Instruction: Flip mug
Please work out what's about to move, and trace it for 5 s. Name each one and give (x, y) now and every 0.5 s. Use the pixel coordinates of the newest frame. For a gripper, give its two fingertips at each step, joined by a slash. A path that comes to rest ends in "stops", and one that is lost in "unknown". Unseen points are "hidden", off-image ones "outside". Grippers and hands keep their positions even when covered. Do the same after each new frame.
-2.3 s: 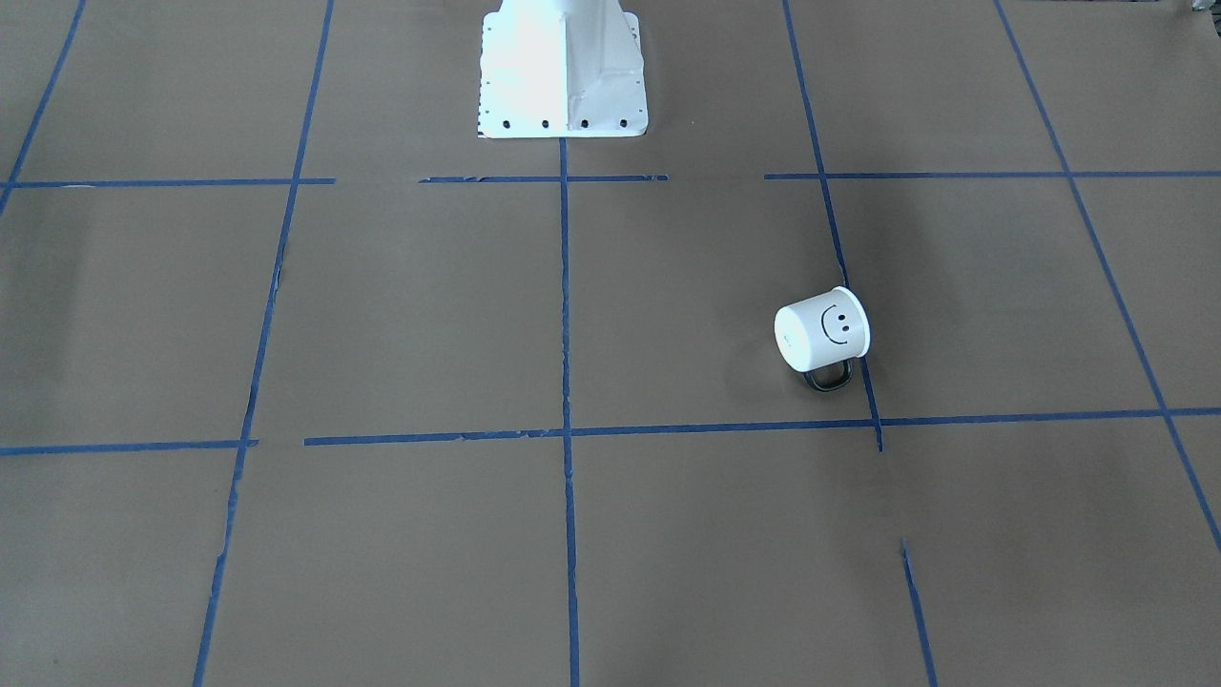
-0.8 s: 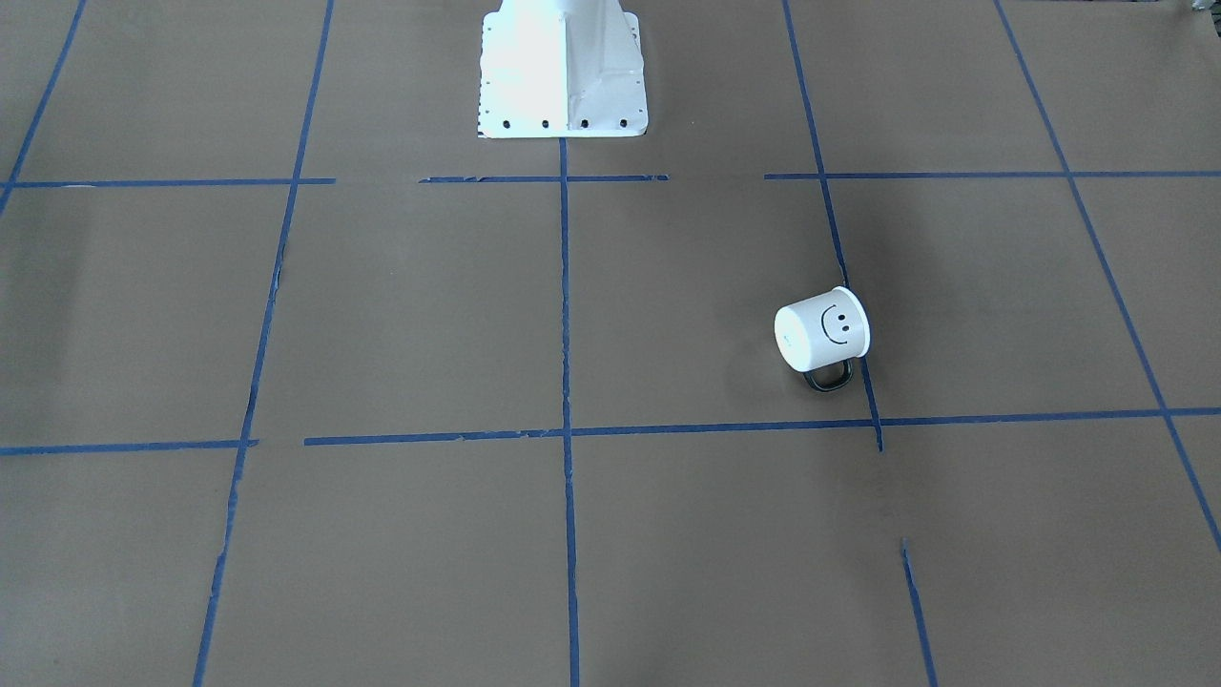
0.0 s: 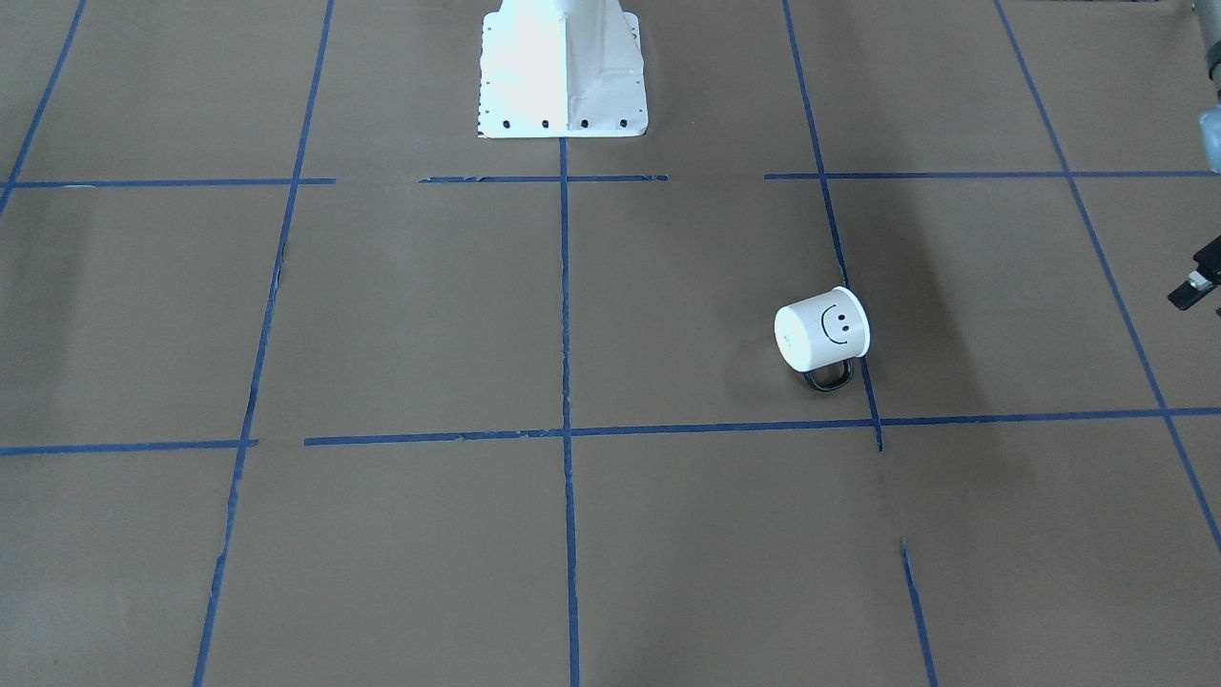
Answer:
white smiley mug with black handle: (822, 334) (822, 334) (822, 334) (822, 334) (822, 334) (821, 335) (810, 324) (787, 309) (739, 306) (691, 304) (633, 303)
robot's left gripper: outside/(1177, 304) (1100, 306)/(1071, 292) (1008, 306)/(988, 289) (925, 313)/(913, 294) (859, 323)/(848, 305) (830, 328)/(820, 314) (812, 319)/(810, 318) (784, 299)/(783, 298) (723, 292)/(721, 292) (645, 290)/(642, 290) (565, 281)/(561, 281)

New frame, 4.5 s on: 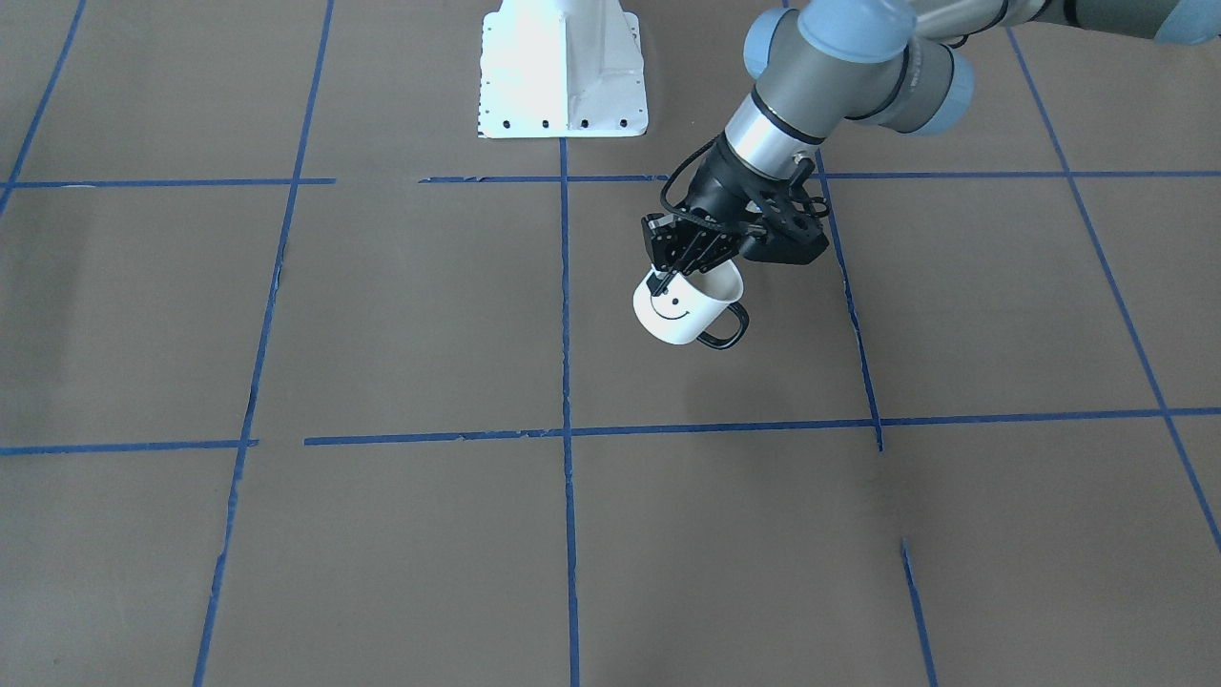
white smiley mug with black handle: (689, 303) (630, 303) (571, 302) (561, 304) (568, 307) stops
robot's left gripper: (641, 289)/(637, 289) (562, 281)/(558, 281) (520, 297)/(516, 297) (532, 309)/(529, 309) (548, 312)/(542, 312) (573, 302)/(518, 298) (599, 296)/(523, 289) (695, 299)/(615, 289) (853, 339)/(772, 326) (1072, 343)/(991, 325) outside

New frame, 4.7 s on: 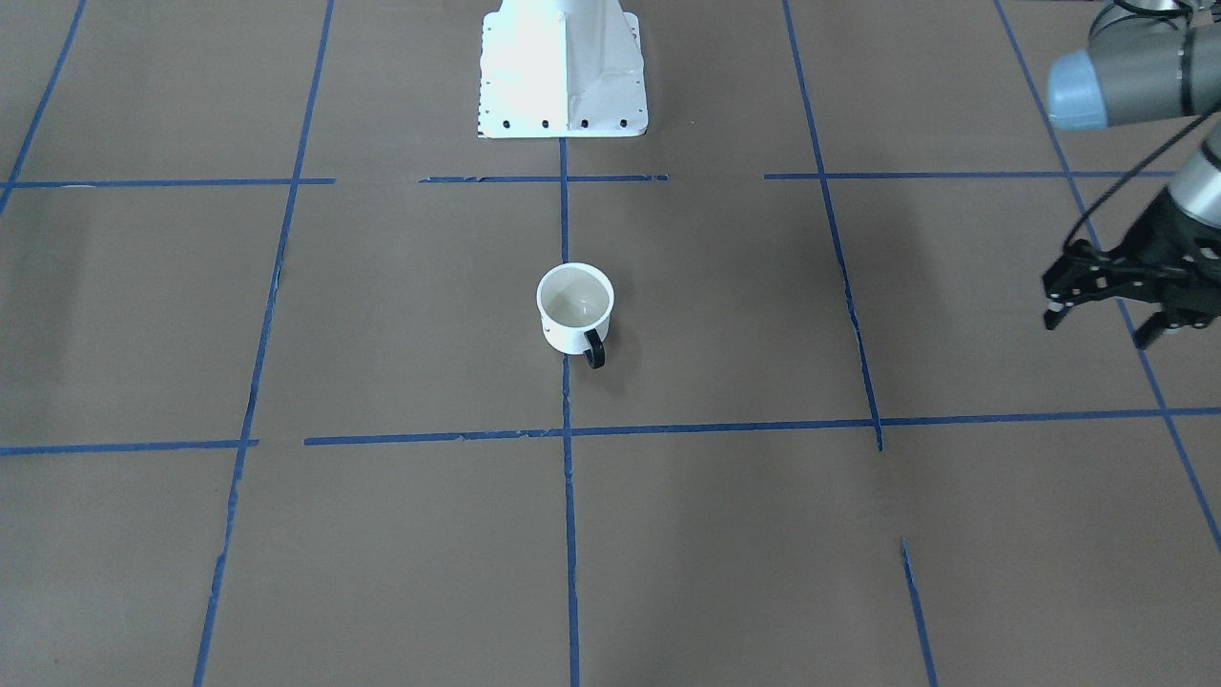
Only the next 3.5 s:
robot's left gripper: (1160, 344)/(1074, 326) outside outside outside stops

